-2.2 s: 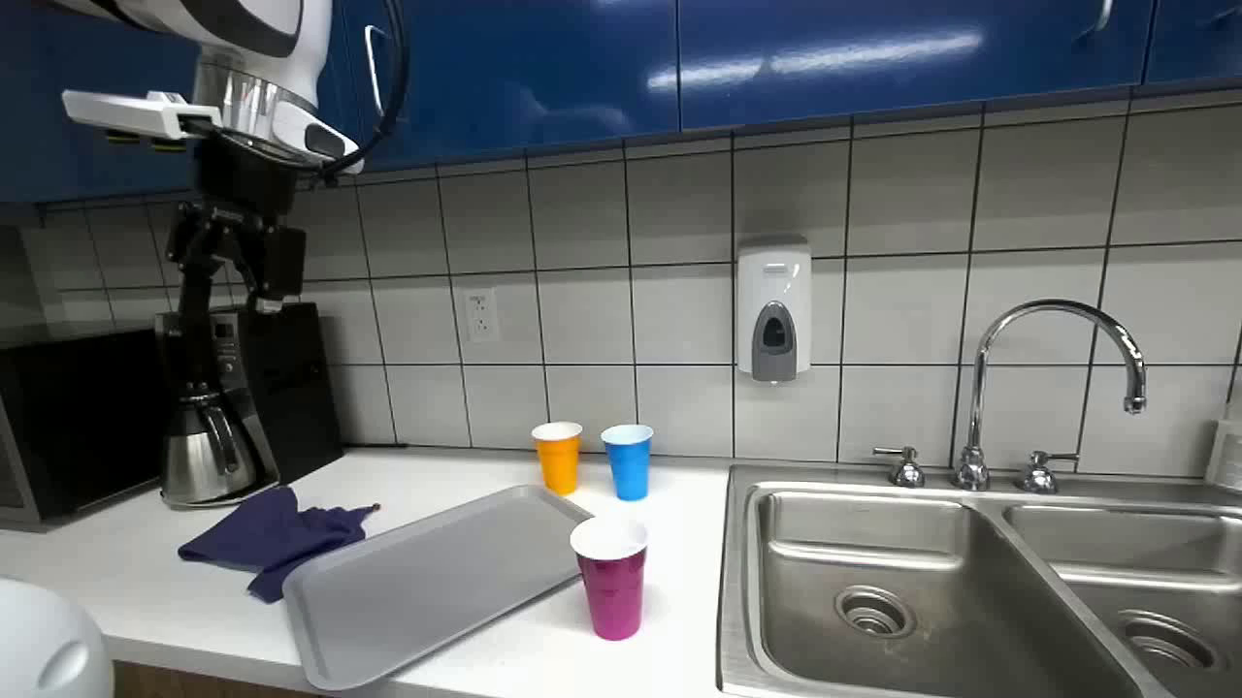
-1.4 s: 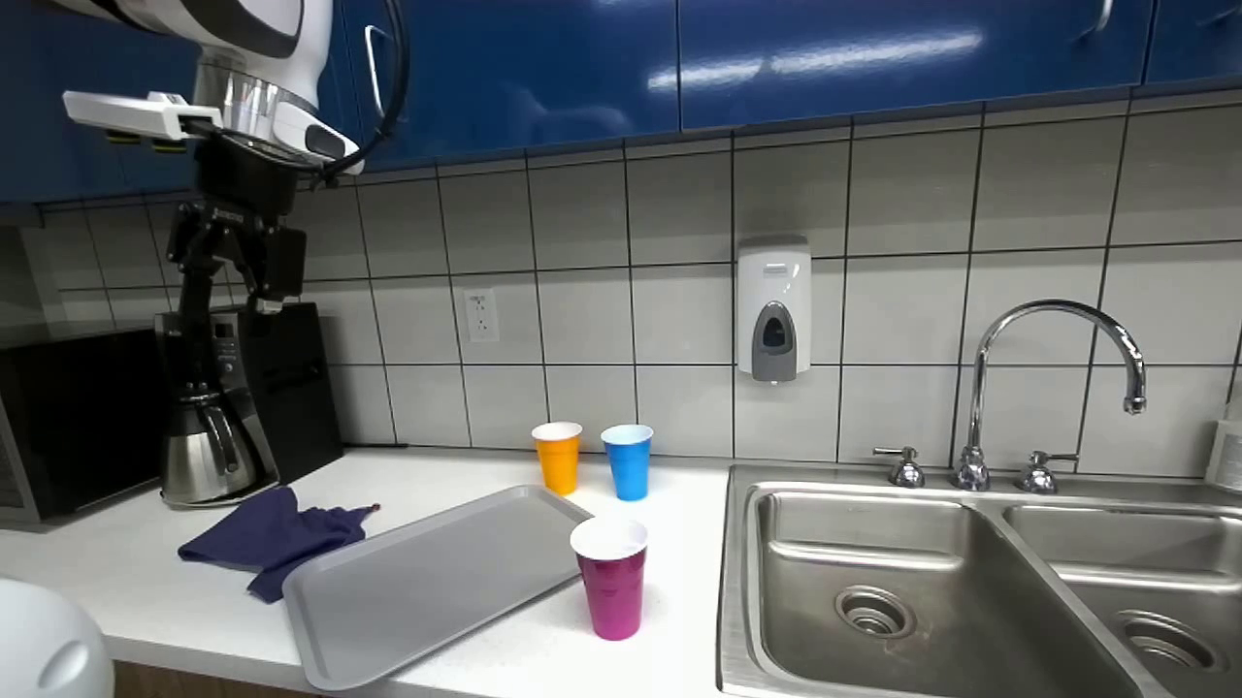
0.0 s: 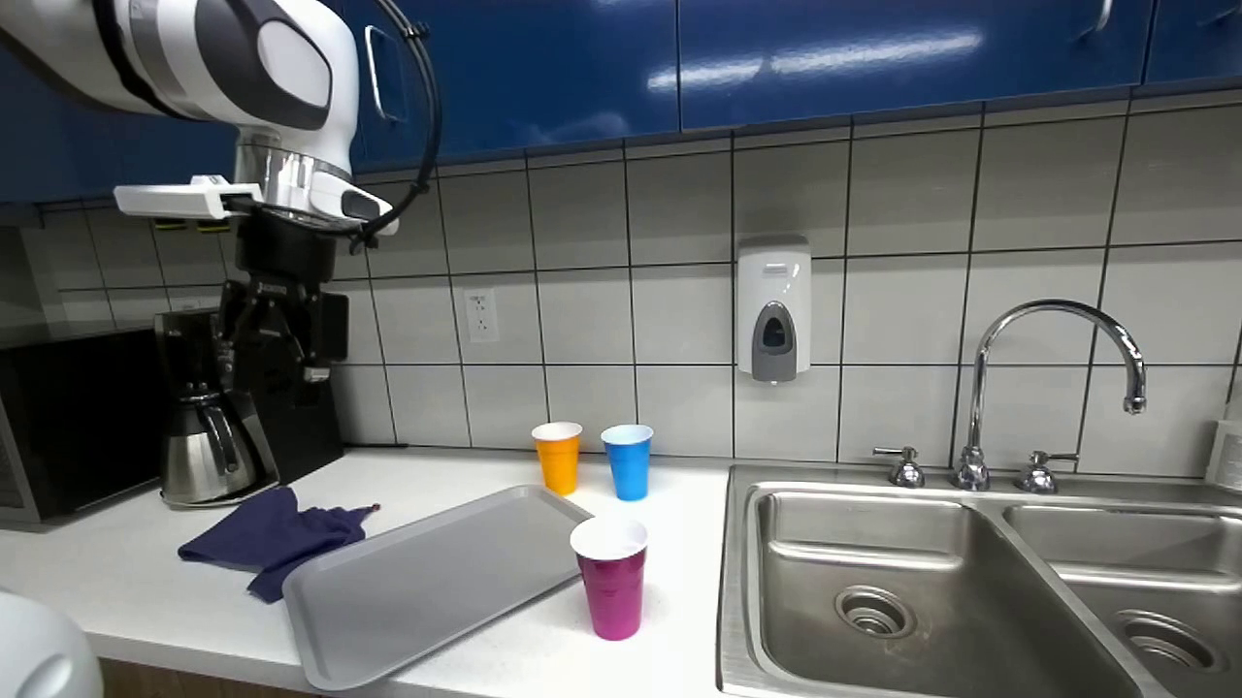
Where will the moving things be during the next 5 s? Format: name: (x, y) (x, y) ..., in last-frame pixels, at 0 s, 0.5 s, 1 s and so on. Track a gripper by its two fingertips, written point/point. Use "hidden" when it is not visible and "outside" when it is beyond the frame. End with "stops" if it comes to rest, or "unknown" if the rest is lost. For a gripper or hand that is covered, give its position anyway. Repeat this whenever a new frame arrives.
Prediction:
gripper: (310, 405)/(248, 390) (347, 427)/(282, 413) (420, 453)/(344, 443) (495, 463)/(418, 456) (548, 476)/(476, 472) (573, 493)/(506, 490) (587, 490)/(521, 488) (603, 491)/(536, 487) (604, 495)/(536, 492) (604, 509)/(533, 506) (612, 526)/(540, 522)

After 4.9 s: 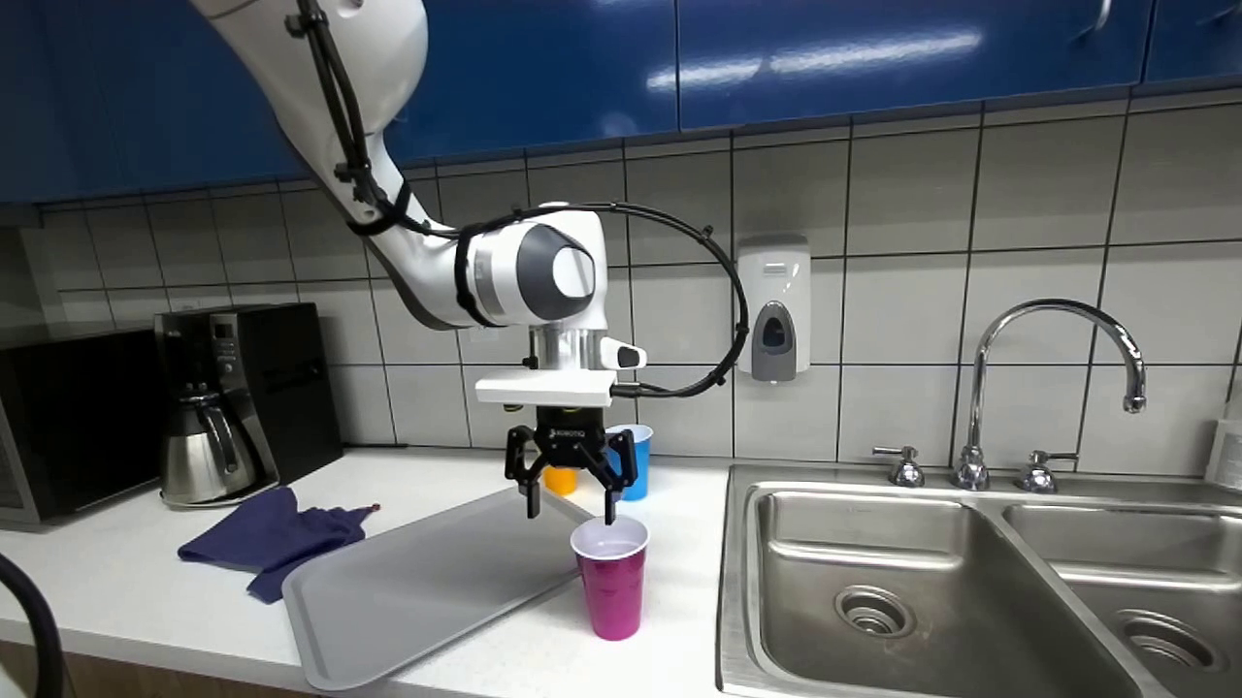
magenta plastic cup: (611, 576) (611, 576) (611, 576) (611, 576) (611, 576) (608, 575) (604, 563) (596, 524) (563, 508) (504, 521) (479, 533)
gripper: (609, 522)/(537, 518) (614, 537)/(542, 532) (600, 543)/(529, 541) (599, 554)/(529, 552) (591, 564)/(538, 563) (575, 569)/(562, 569) (579, 562)/(575, 562) (573, 519)/(568, 520) (538, 497)/(534, 497) (478, 513)/(474, 513) (448, 526)/(444, 526)

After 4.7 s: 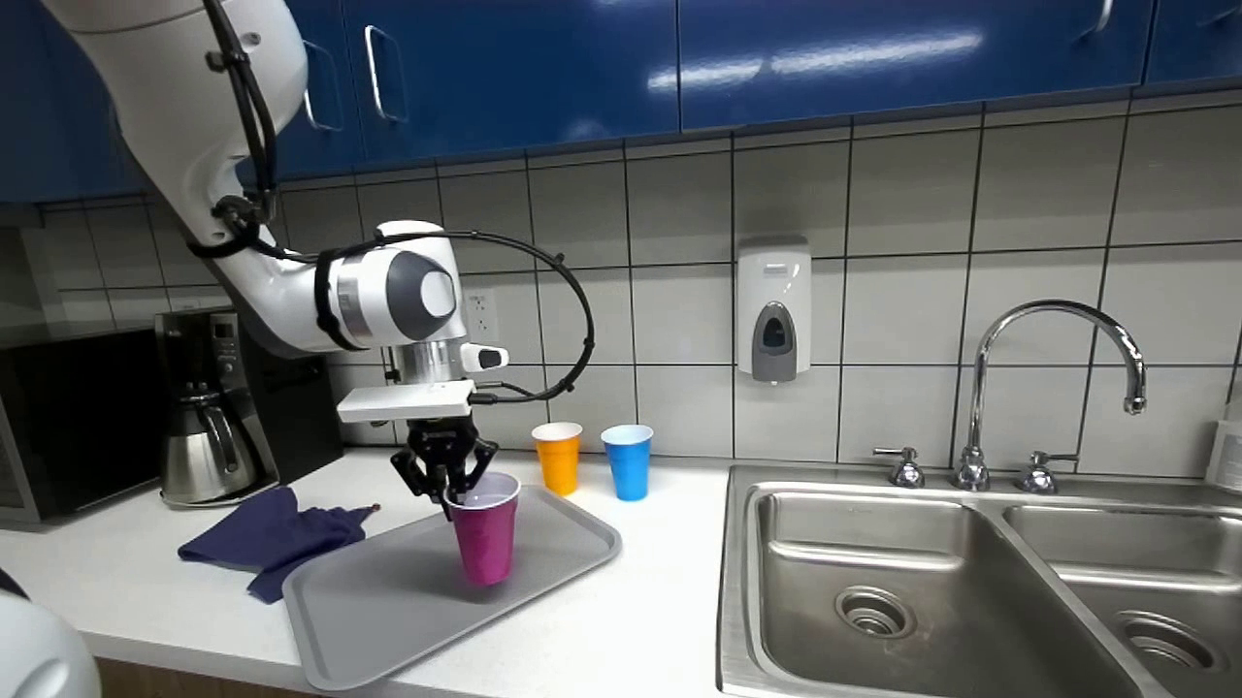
magenta plastic cup: (483, 527) (477, 535) (477, 541) (478, 548) stops
gripper: (460, 518)/(456, 519) (448, 528)/(444, 528) (452, 533)/(448, 533) (456, 541)/(450, 542) (475, 538)/(431, 543) (484, 514)/(418, 522) (465, 490)/(399, 491) (455, 456)/(387, 458) (456, 462)/(388, 463) (459, 457)/(392, 459) (475, 446)/(410, 451)

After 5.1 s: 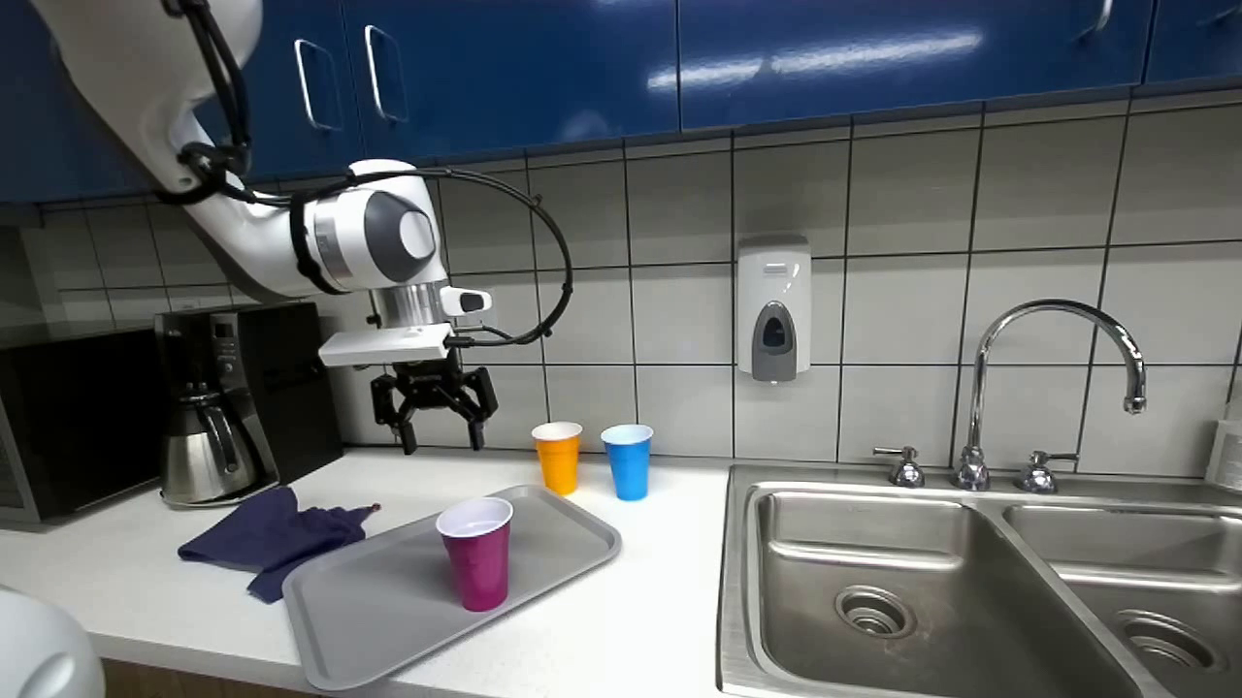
gripper: (478, 447)/(414, 453) (502, 460)/(445, 467) (512, 458)/(459, 464) (518, 441)/(469, 447) (525, 426)/(478, 433) (537, 418)/(492, 425) (546, 424)/(502, 431) (553, 430)/(510, 438) (556, 437)/(513, 444) (549, 442)/(526, 446) (546, 441)/(544, 442)

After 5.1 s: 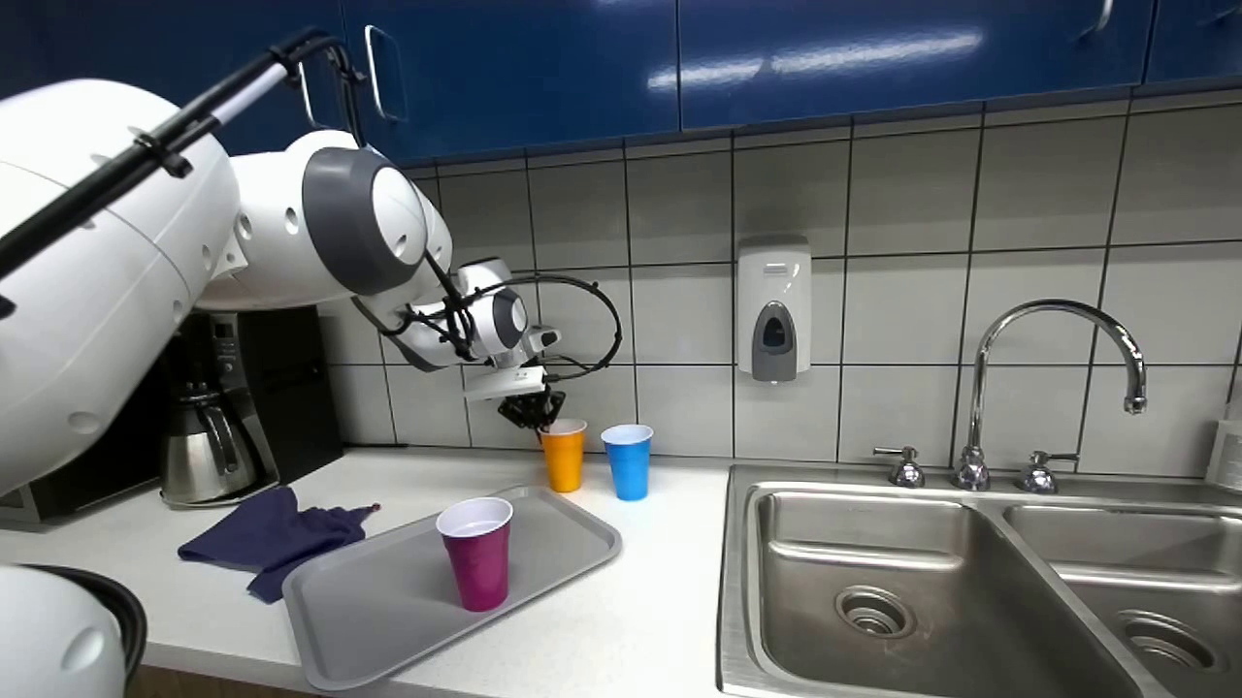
orange plastic cup: (563, 454) (561, 446) (556, 439) (549, 437) (537, 444) (519, 450) (505, 460) (498, 476) (498, 486) (496, 493) (492, 497)
gripper: (547, 441)/(545, 441) (545, 434)/(543, 434) (539, 423)/(537, 423) (534, 422)/(532, 422) (520, 429)/(518, 429) (499, 432)/(497, 433) (485, 445)/(482, 445) (475, 460)/(473, 461) (476, 472)/(473, 472) (473, 478)/(471, 479) (483, 479)/(459, 485)

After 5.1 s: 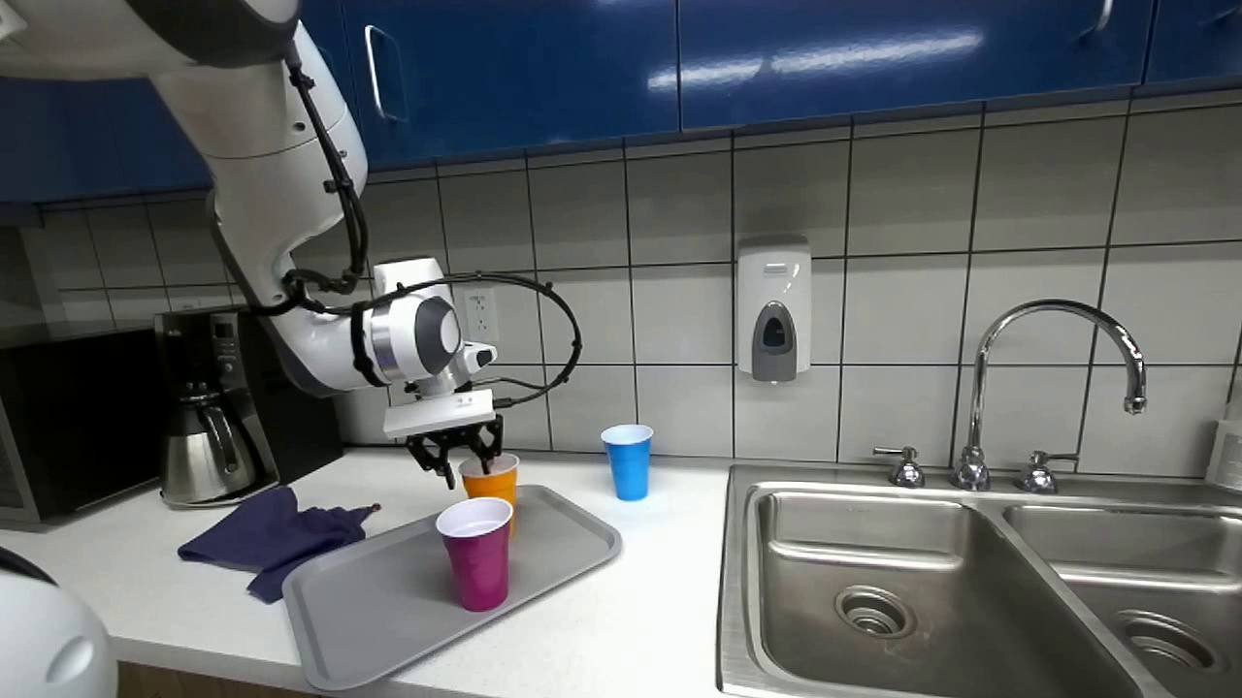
gripper: (486, 478)/(455, 486) (493, 467)/(437, 481) (486, 444)/(431, 457) (513, 421)/(460, 433) (552, 408)/(501, 418) (576, 412)/(528, 419) (592, 419)/(547, 424) (606, 418)/(562, 422) (618, 425)/(575, 429) (620, 436)/(577, 440) (624, 444)/(582, 447)

